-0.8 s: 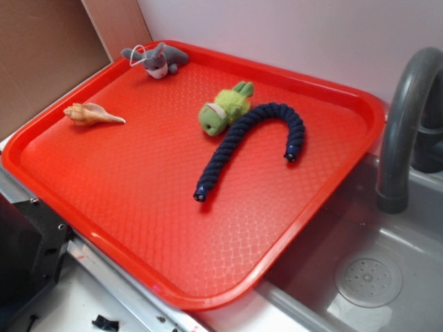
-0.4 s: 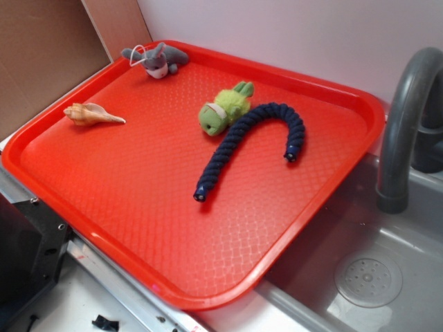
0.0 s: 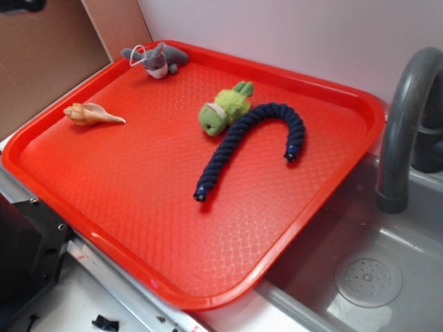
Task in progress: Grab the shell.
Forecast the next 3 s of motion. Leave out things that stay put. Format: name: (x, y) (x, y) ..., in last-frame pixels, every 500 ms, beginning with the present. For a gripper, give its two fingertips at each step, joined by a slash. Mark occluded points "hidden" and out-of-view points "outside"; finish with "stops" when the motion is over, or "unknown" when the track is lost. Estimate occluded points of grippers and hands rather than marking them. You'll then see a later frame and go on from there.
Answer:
orange and cream seashell: (91, 114) (91, 114) (91, 114) (93, 113) (94, 113) (95, 104) (94, 62)
robot's right gripper: outside/(21, 7) (24, 47)/(78, 18) (49, 88)/(85, 55) (52, 126)/(74, 95) (67, 137)/(90, 109) (74, 133)/(92, 112) (69, 85)/(99, 69)

